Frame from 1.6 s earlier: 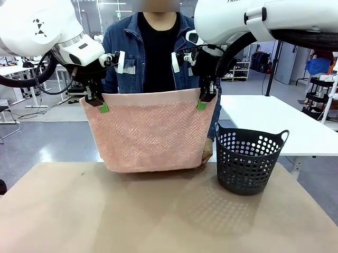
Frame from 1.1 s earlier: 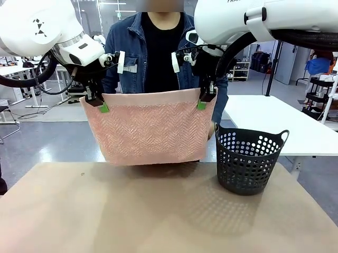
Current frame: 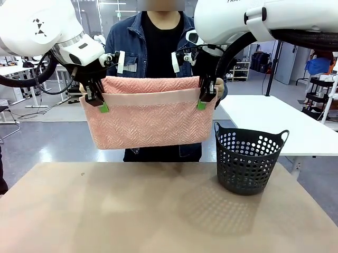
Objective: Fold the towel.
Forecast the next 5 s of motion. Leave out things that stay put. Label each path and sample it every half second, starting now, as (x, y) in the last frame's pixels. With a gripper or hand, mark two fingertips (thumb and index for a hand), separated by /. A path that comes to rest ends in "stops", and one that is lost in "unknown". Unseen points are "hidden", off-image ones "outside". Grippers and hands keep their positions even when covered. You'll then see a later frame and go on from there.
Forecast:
pink towel: (150, 114) (151, 122) (152, 121) (152, 121) (152, 121) (152, 120) (152, 118) (152, 116) (152, 115) (149, 121) (144, 148)
hand on the left: (93, 81)/(89, 91) (88, 91)/(86, 97) (89, 95)/(96, 104) (88, 96)/(95, 105) (88, 96)/(95, 105) (89, 95)/(96, 104) (88, 93)/(96, 101) (88, 91)/(96, 98) (88, 91)/(96, 99) (84, 95)/(92, 104) (86, 128)/(86, 136)
hand on the right: (211, 80)/(214, 87) (215, 89)/(219, 96) (214, 90)/(212, 98) (214, 90)/(211, 98) (214, 89)/(212, 97) (215, 88)/(212, 96) (214, 87)/(210, 94) (214, 85)/(208, 92) (214, 84)/(209, 92) (212, 92)/(205, 98) (201, 128)/(201, 135)
robot's left gripper: (106, 111)/(106, 110) (106, 111)/(106, 110) (106, 111)/(106, 110) (107, 111)/(107, 110) (107, 111)/(107, 110) (106, 111)/(107, 110) (104, 115)/(106, 98) (96, 102)/(96, 87) (60, 68)/(50, 55) outside outside
robot's right gripper: (200, 108)/(200, 109) (200, 108)/(200, 109) (199, 108)/(200, 109) (199, 108)/(199, 109) (199, 108)/(199, 109) (199, 108)/(200, 109) (199, 97)/(201, 110) (206, 79)/(205, 93) (243, 51)/(233, 59) (297, 44)/(278, 49) (304, 45)/(282, 50)

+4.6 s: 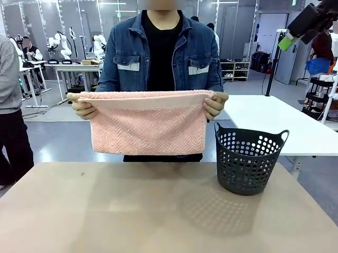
pink towel: (148, 123) (143, 155) (139, 181) (138, 187) (137, 190) (149, 189) (165, 193) (162, 201) (159, 209) (157, 215) (157, 216)
hand on the left: (82, 96)/(91, 105) (87, 135)/(84, 144) (92, 168)/(80, 175) (98, 172)/(86, 176) (105, 169)/(92, 173) (141, 162)/(132, 172) (178, 166)/(174, 180) (147, 160)/(144, 169) (117, 154)/(114, 159) (103, 159)/(100, 163) (116, 162)/(112, 168)
hand on the right: (212, 94)/(204, 100) (199, 136)/(200, 144) (188, 170)/(195, 179) (184, 174)/(192, 179) (181, 176)/(190, 180) (183, 175)/(190, 179) (185, 175)/(190, 180) (178, 182)/(187, 186) (171, 188)/(185, 193) (179, 178)/(185, 185) (190, 159)/(193, 162)

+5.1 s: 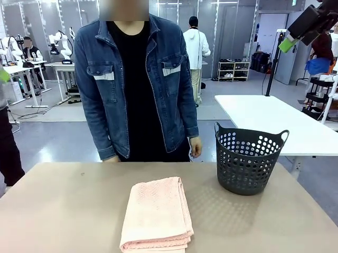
black perforated basket: (248, 160) (247, 156) (245, 152) (252, 133) (257, 104) (253, 98) (262, 100) stops
hand on the left: (119, 162)/(116, 169) (135, 161)/(132, 168) (151, 161)/(147, 167) (172, 161)/(169, 167) (198, 159)/(192, 165) (211, 152)/(204, 157) (214, 144)/(206, 150) (219, 141)/(212, 147) (224, 142)/(218, 148) (227, 146)/(220, 151) (222, 153)/(214, 158)
hand on the right: (192, 154)/(194, 157) (209, 144)/(213, 146) (227, 134)/(232, 135) (239, 116)/(242, 119) (237, 95)/(236, 103) (238, 88)/(237, 97) (246, 87)/(244, 99) outside outside outside outside
robot's left gripper: (3, 76)/outside (26, 130)/(8, 132) (56, 171)/(42, 176) (80, 187)/(66, 195) (76, 184)/(62, 192) (83, 183)/(71, 194) (95, 192)/(86, 205) (117, 206)/(107, 220) (127, 206)/(117, 221) (138, 202)/(128, 217) (144, 208)/(137, 217)

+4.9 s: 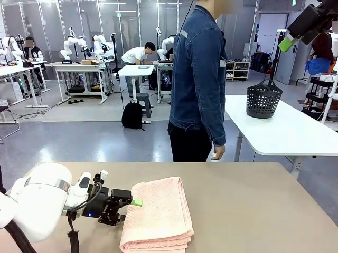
pink towel: (157, 216) (160, 216) (161, 215) (155, 214) (148, 213) (122, 210) (65, 203) (46, 204) (44, 206) stops
hand on the left: (222, 154)/(214, 160) (220, 146)/(213, 152) (218, 139)/(212, 146) (219, 139)/(212, 146) stops
robot's left gripper: (142, 205)/(133, 219) (144, 207)/(138, 216) (144, 210)/(142, 212) (144, 209)/(143, 211) (144, 209)/(143, 211) (106, 203)/(105, 205) (52, 196)/(51, 198) (28, 195)/(26, 197) (24, 190)/(16, 198) (18, 185)/(8, 191) (20, 189)/(8, 194)

